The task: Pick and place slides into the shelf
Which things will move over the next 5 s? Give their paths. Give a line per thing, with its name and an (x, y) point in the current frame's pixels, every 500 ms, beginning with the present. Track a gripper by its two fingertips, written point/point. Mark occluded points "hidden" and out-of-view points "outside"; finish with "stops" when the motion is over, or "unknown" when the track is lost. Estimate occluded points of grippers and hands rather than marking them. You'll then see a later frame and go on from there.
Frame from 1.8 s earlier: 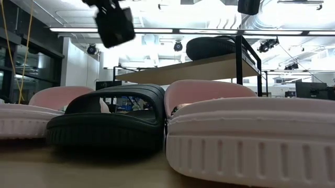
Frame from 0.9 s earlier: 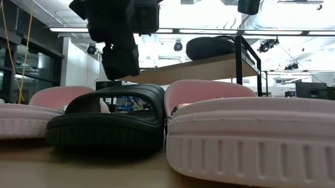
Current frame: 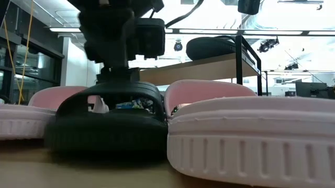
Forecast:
black slide sandal: (106, 120) (96, 121) (94, 121) (69, 102) (88, 18) hidden hidden hidden hidden hidden hidden
robot's left gripper: (132, 79)/(127, 51) (128, 76)/(124, 50) (126, 66)/(126, 62) (104, 40)/(104, 39) outside outside outside outside outside outside outside

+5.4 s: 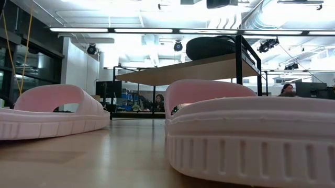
black slide sandal: hidden hidden hidden hidden hidden hidden hidden (173, 14) (181, 25) (199, 18) (200, 1)
robot's right gripper: outside outside outside outside outside outside outside (189, 11)/(189, 11) (194, 20)/(194, 21) (212, 14)/(212, 14) outside

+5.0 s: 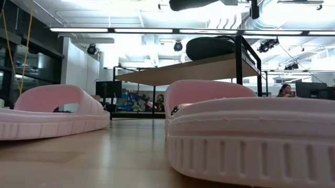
black slide sandal: (200, 1) (205, 1) (210, 1) (203, 19) (197, 35) (196, 44) (195, 49) (194, 51) (193, 53) stops
robot's right gripper: outside outside (233, 2)/(233, 3) (223, 22)/(223, 22) (216, 33)/(216, 33) (214, 37)/(214, 38) (215, 43)/(216, 44) (217, 47)/(219, 50) (218, 49)/(222, 56) (222, 55)/(227, 63) (219, 29)/(223, 37)

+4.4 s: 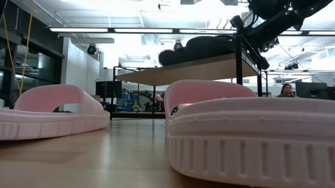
robot's left gripper: outside outside outside outside outside outside outside (94, 19)/(80, 10) (82, 51)/(67, 51) (81, 70)/(67, 75) (85, 82)/(74, 90)
robot's right gripper: (222, 54)/(227, 63) (221, 38)/(225, 46) outside/(218, 10) outside outside outside outside outside outside stops

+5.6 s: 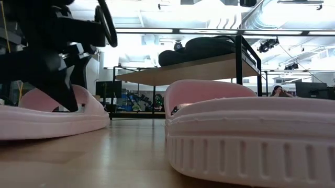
pink slide sandal: (47, 114) (47, 104) (45, 85) (83, 40) (113, 13) (114, 6) (124, 8) (133, 11) (136, 20) (138, 29) (137, 46)
robot's left gripper: (92, 86)/(84, 95) (86, 94)/(86, 95) (85, 89)/(85, 90) (123, 36)/(123, 36) (135, 0)/(135, 0) outside outside (155, 8)/(155, 8) (155, 21)/(155, 21) (157, 27)/(157, 27) (154, 44)/(154, 44)

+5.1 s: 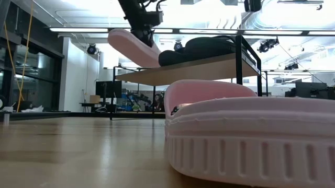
pink slide sandal: (137, 49) (138, 53) (137, 58) (138, 61) (138, 62) (137, 63) (137, 66) stops
robot's left gripper: (156, 45)/(155, 45) (159, 49)/(159, 49) (157, 52)/(157, 52) (160, 59)/(160, 60) (161, 59)/(161, 60) (158, 61)/(158, 61) (159, 59)/(156, 62) (157, 59)/(153, 64) (154, 59)/(150, 63) (149, 51)/(145, 55) (145, 36)/(143, 39)

